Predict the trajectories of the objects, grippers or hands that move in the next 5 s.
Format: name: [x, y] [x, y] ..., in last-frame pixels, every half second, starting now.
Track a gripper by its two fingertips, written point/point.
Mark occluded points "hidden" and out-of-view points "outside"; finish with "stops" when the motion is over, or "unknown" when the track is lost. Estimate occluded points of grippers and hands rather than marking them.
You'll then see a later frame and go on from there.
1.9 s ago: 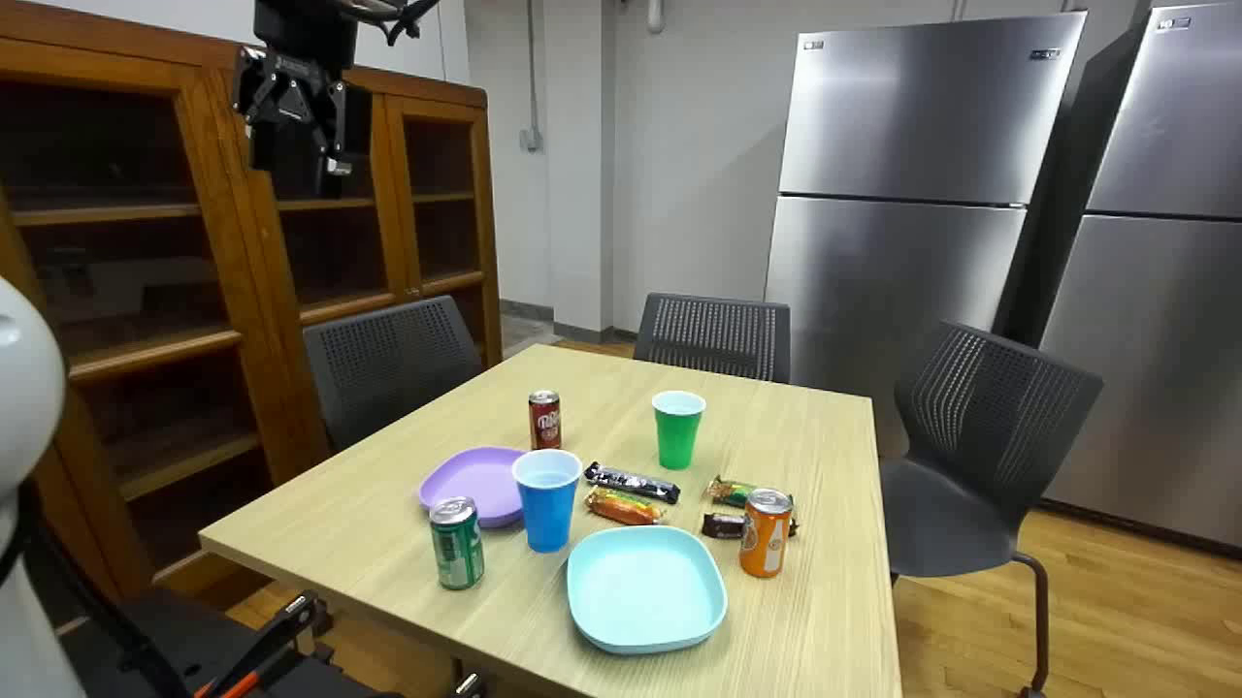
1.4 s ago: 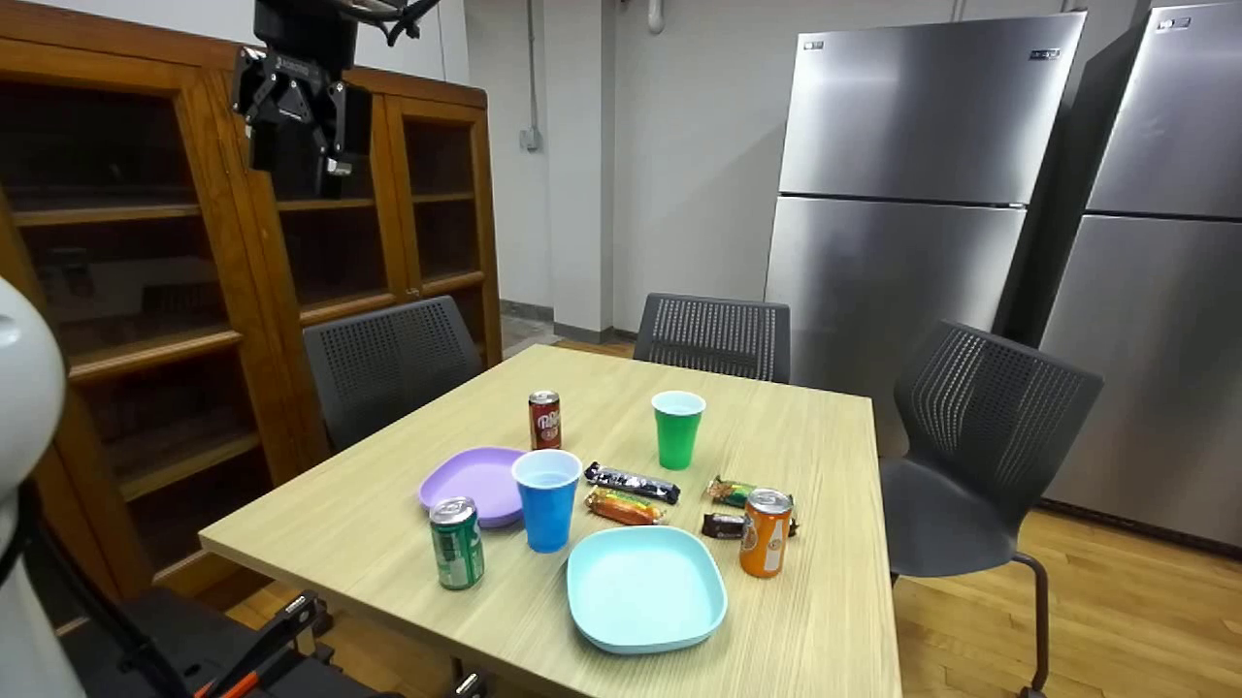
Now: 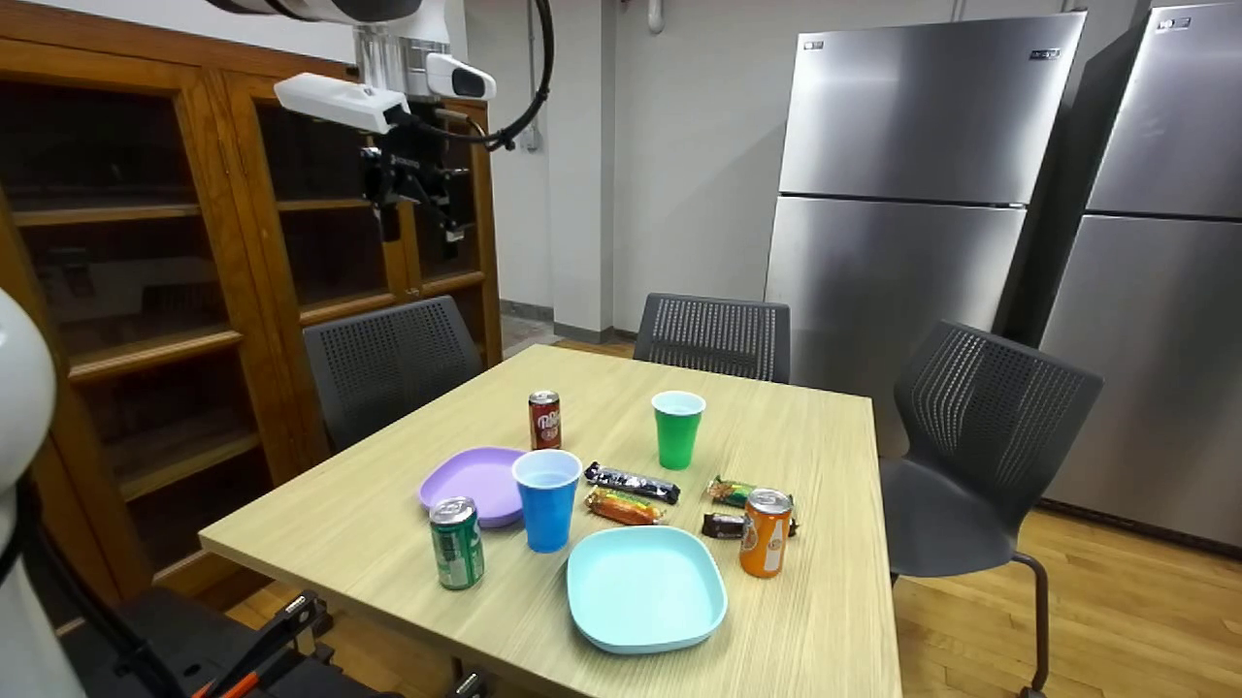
gripper: [452, 259]/[396, 242] [479, 286]/[423, 274] [486, 293]/[431, 281] [492, 299]/[438, 288] [505, 324]/[455, 313] [515, 347]/[469, 336] [527, 364]/[483, 354] [539, 379]/[497, 370] [547, 394]/[506, 384] [555, 406]/[516, 397] [558, 411]/[520, 403]

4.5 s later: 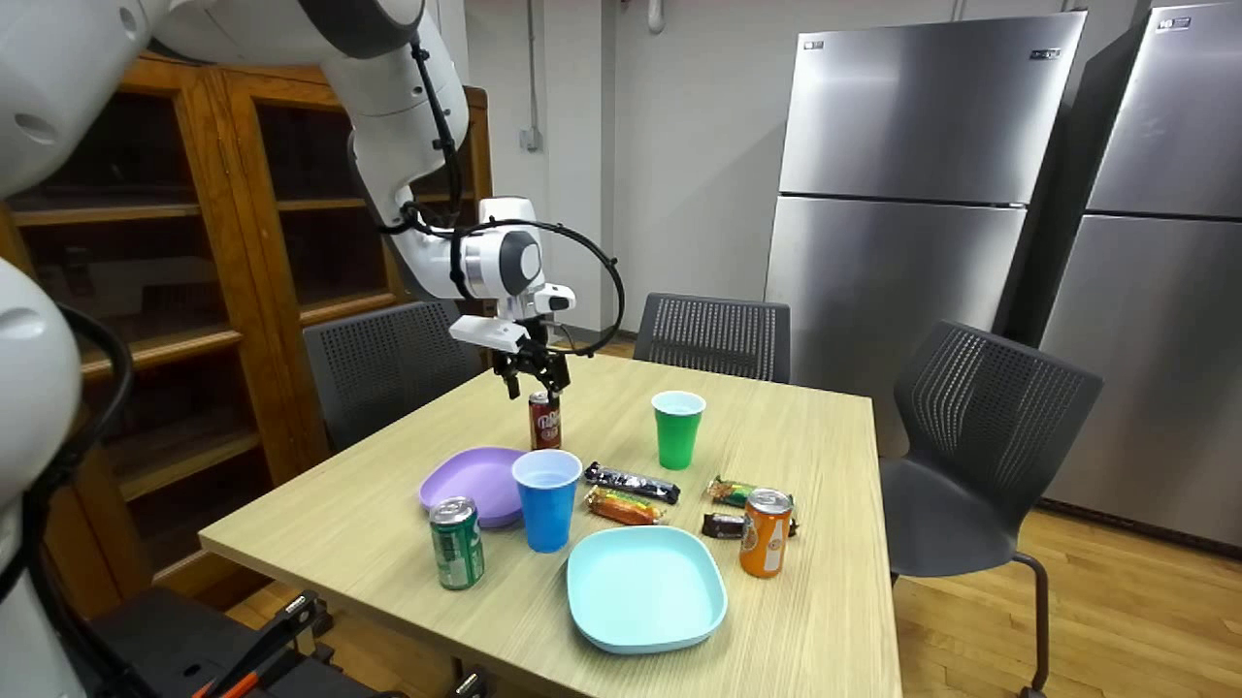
dark red Dr Pepper can: [545, 423] [545, 422] [544, 421] [539, 415] [526, 396] [513, 385] [495, 403] [478, 420] [468, 436] [470, 448] [475, 450]
gripper: [555, 407]/[516, 398] [558, 411]/[521, 403] [559, 410]/[530, 404] [557, 402]/[533, 397] [549, 374]/[525, 368] [526, 371]/[501, 366] [506, 386]/[479, 381] [491, 411]/[463, 406] [483, 422]/[455, 417] [485, 433]/[459, 427] [495, 425]/[460, 416]

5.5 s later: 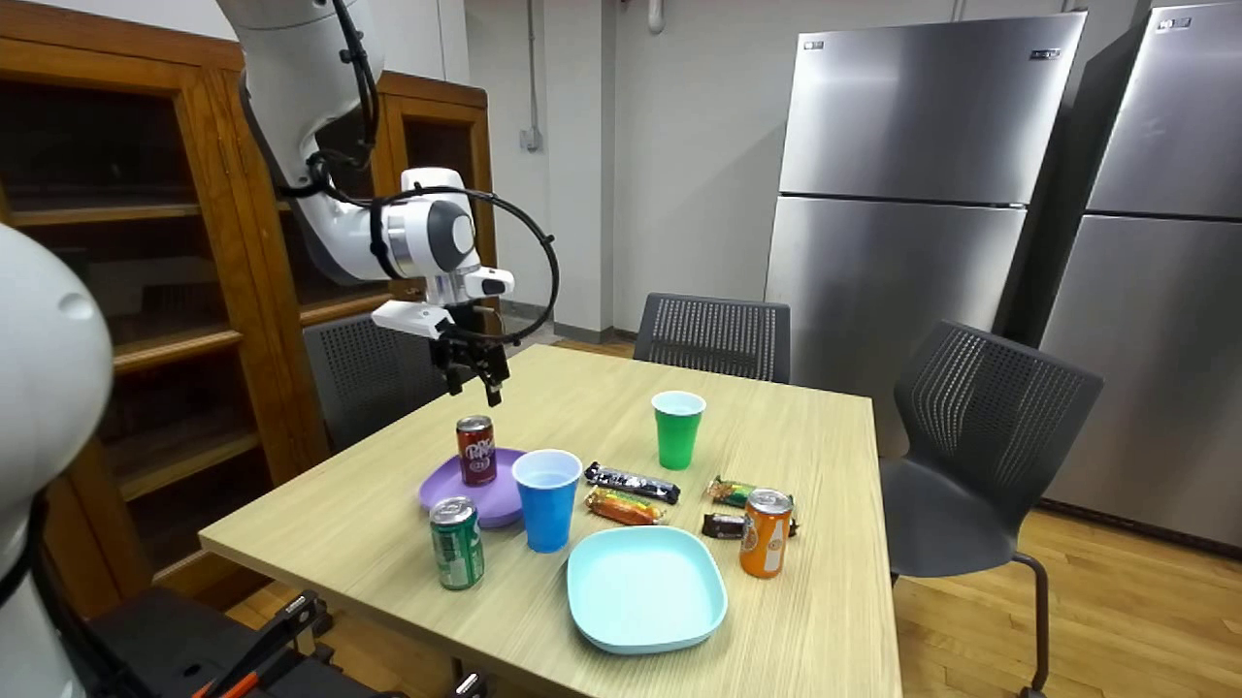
gripper: [496, 402]/[458, 393] [486, 381]/[445, 373] [494, 387]/[447, 379] [499, 396]/[450, 387] [491, 406]/[440, 398] [484, 435]/[427, 427] [479, 464]/[420, 457] [479, 489]/[418, 483] [483, 517]/[421, 511] [477, 534]/[419, 527] [474, 536]/[434, 531]

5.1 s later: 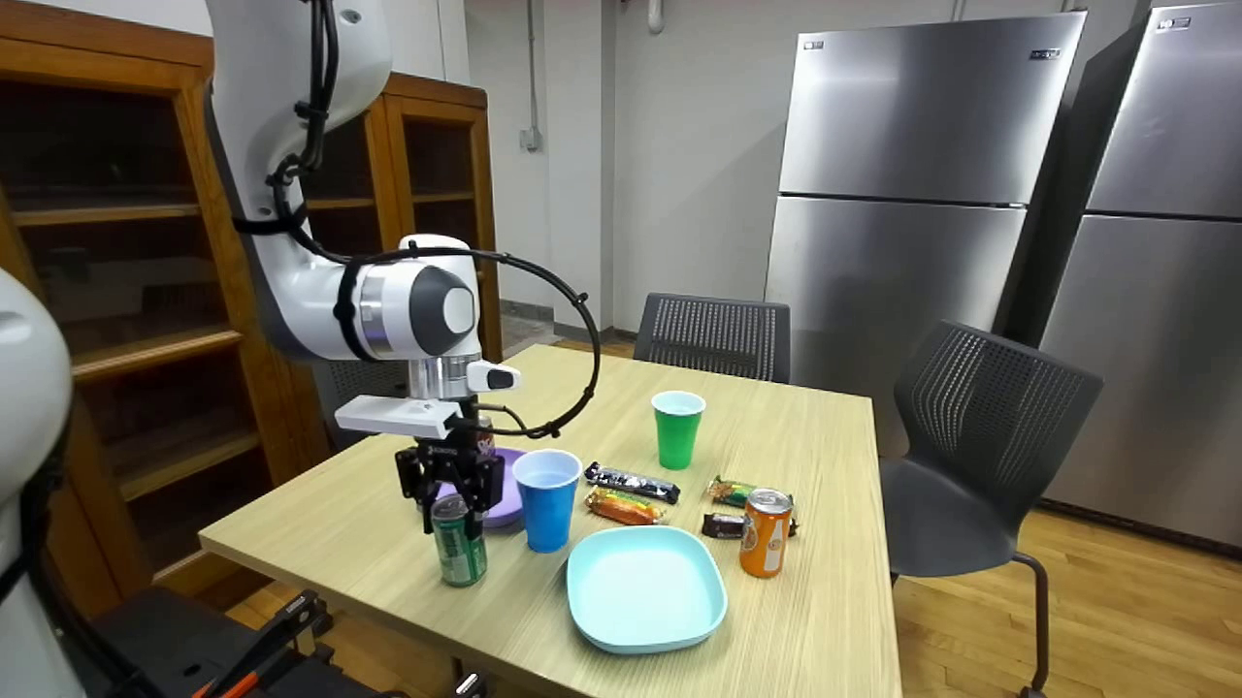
green soda can: [460, 541] [466, 501] [473, 461] [488, 443] [503, 445] [511, 451] [514, 456] stops
gripper: [474, 536]/[434, 531] [483, 501]/[443, 496] [488, 460]/[451, 456] [503, 440]/[469, 435] [516, 445]/[486, 438] [521, 453]/[495, 443] [523, 456]/[499, 445] [525, 455]/[500, 443] [531, 450]/[496, 433] [536, 417]/[502, 399] [569, 383]/[536, 363]

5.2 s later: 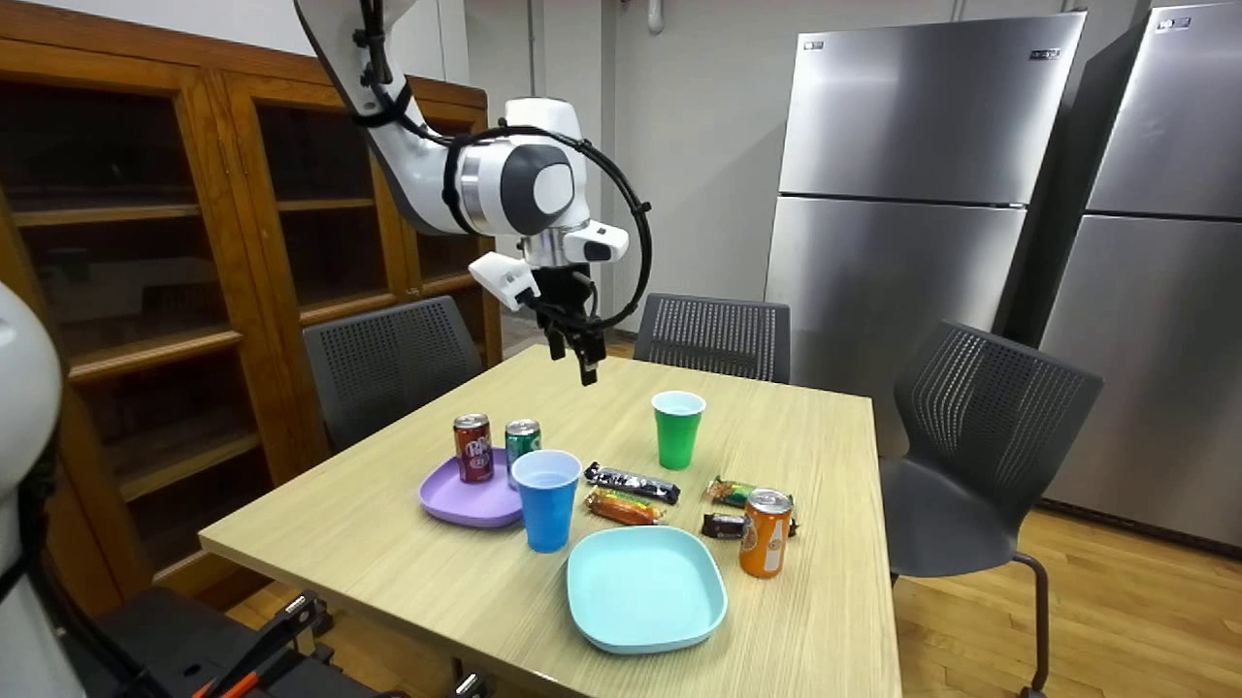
gripper: [591, 382]/[559, 360] [640, 399]/[611, 371] [643, 403]/[614, 374] [649, 420]/[619, 390] [687, 445]/[656, 413] [722, 467]/[692, 434] [744, 491]/[717, 456] [767, 510]/[740, 473] [775, 508]/[749, 471] stops

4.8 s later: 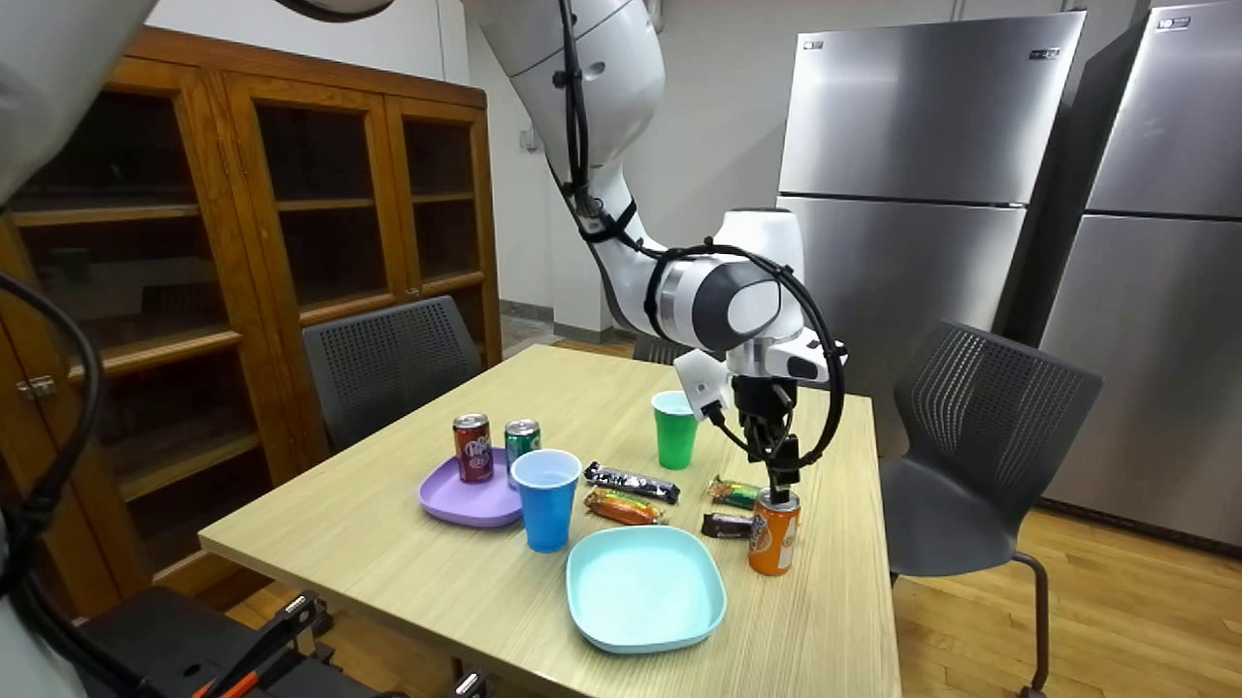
orange soda can: [774, 531] [774, 531] [774, 531] [774, 531] [772, 518] [759, 483] [717, 442] [655, 411] [592, 383] [525, 378] [472, 388]
gripper: [782, 502]/[756, 465] [783, 515]/[757, 476] [785, 525]/[758, 486] [789, 530]/[763, 494] [788, 524]/[770, 499] [777, 483]/[758, 459] [738, 436]/[716, 416] [682, 400]/[657, 383] [610, 374]/[583, 359] [542, 366]/[513, 353] [484, 378]/[452, 367]

